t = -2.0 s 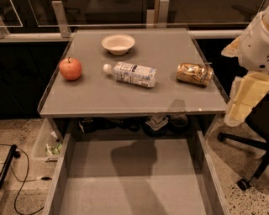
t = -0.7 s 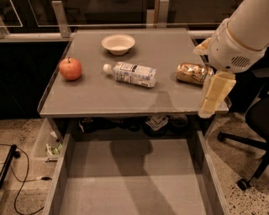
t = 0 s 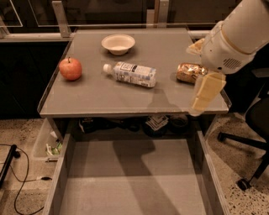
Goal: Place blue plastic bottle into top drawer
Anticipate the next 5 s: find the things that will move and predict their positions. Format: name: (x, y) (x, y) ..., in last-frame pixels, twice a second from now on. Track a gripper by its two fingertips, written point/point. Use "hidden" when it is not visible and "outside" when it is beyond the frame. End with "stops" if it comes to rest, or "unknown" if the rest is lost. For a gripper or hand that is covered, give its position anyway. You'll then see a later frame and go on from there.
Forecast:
robot gripper: (194, 113)/(187, 50) (174, 104)/(169, 46) (161, 99)/(159, 48) (152, 97)/(152, 54) (144, 93)/(148, 52) (140, 90)/(145, 51) (138, 90)/(145, 55) (135, 91)/(142, 58) (133, 91)/(140, 63) (133, 86)/(138, 68) (133, 84)/(137, 69)

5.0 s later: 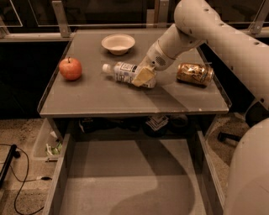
clear plastic bottle with blue label: (130, 75) (132, 74) (138, 79) (146, 82) (155, 84) (154, 93) (159, 113) (169, 140) (176, 157) (173, 158) (165, 161)
robot gripper: (133, 84)/(137, 69) (134, 84)/(139, 69) (142, 89)/(147, 71) (151, 94)/(157, 73) (159, 97)/(164, 75) (160, 107)/(165, 84) (164, 131)/(171, 105) (173, 157)/(179, 133) (179, 172)/(186, 152) (177, 174)/(183, 153) (169, 176)/(175, 155)

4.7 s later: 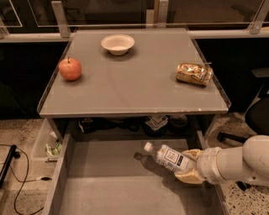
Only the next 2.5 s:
clear plastic bottle with blue label: (172, 159) (161, 162) (157, 164) (156, 164) stops
robot gripper: (176, 175)/(182, 153) (165, 177)/(172, 156) (161, 178)/(168, 157) (161, 178)/(168, 157) (161, 179)/(167, 157) (161, 192)/(169, 154)

